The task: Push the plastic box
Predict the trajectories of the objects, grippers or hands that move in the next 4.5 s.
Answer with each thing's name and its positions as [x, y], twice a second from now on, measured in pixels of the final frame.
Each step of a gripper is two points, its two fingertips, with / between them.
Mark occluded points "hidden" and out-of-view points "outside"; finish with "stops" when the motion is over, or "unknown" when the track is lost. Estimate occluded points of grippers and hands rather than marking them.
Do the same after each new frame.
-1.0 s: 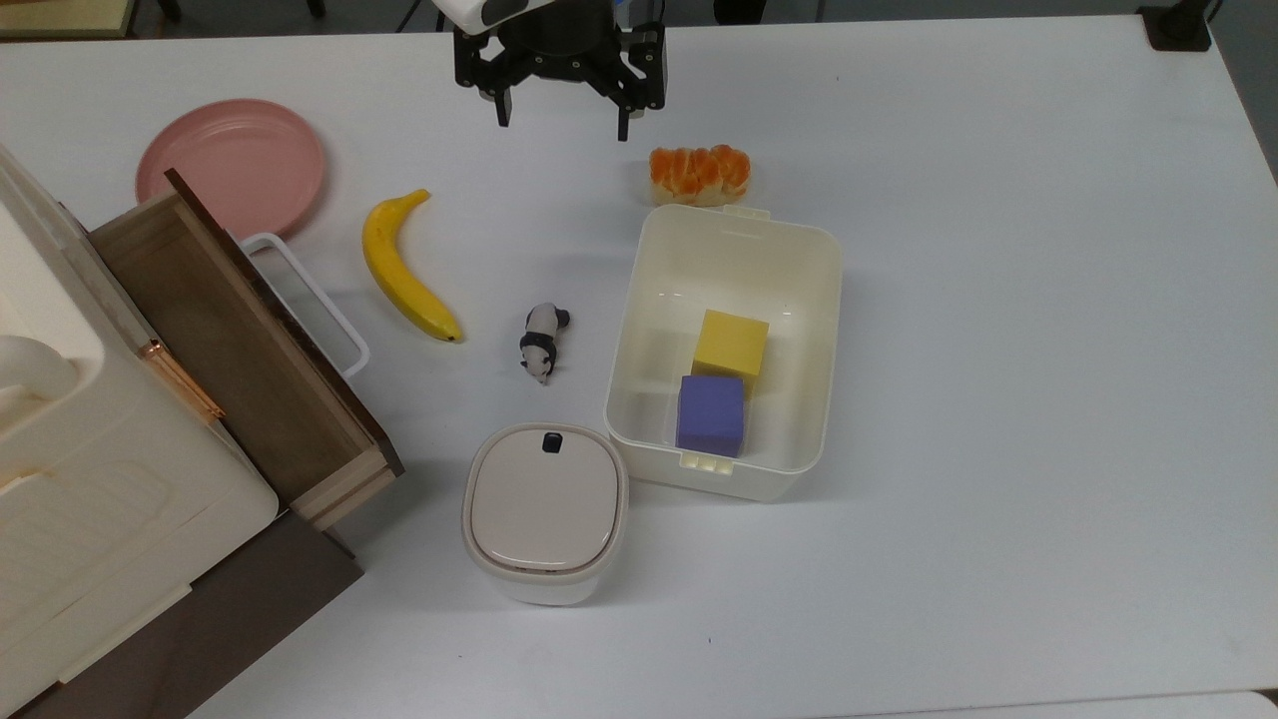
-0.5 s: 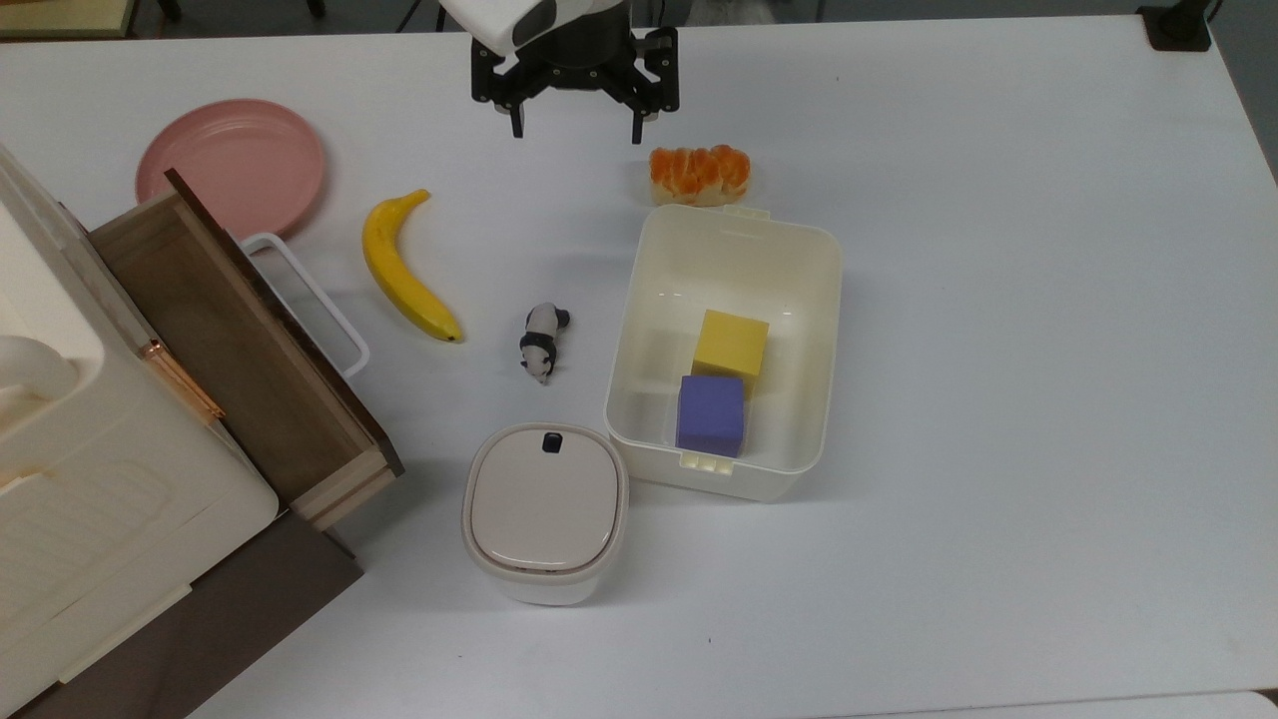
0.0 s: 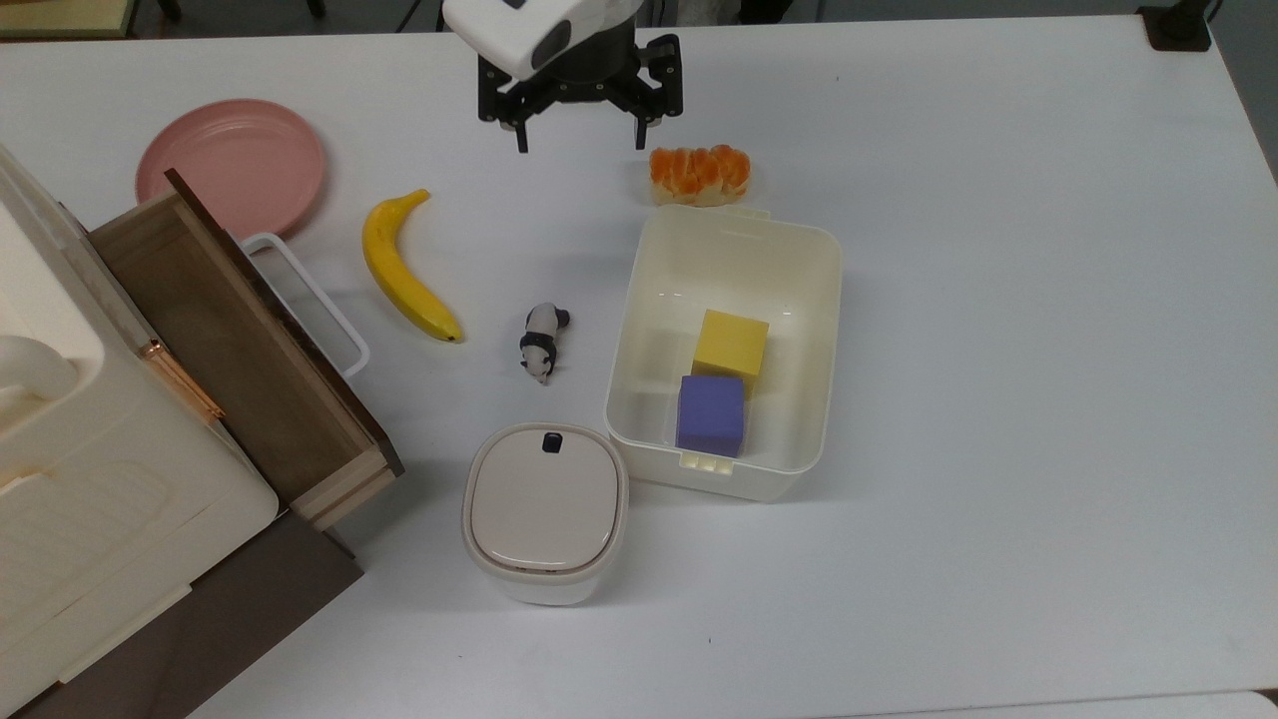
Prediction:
translucent cream plastic box: [725, 354] [725, 354] [725, 354] [725, 354] [751, 362] [805, 372] [826, 373] stops
yellow cube: [731, 350] [731, 350] [731, 350] [731, 350] [757, 358] [810, 372] [833, 377] stops
blue cube: [711, 415] [711, 415] [711, 415] [711, 415] [728, 418] [767, 426] [784, 427] stops
gripper: [528, 144]/[634, 141] [552, 185]/[644, 145] [539, 271]/[603, 206] [546, 333]/[594, 265] [617, 341]/[651, 270] [689, 314]/[728, 248] [721, 277]/[767, 216] [642, 167]/[724, 126] [569, 122]/[674, 119] unknown

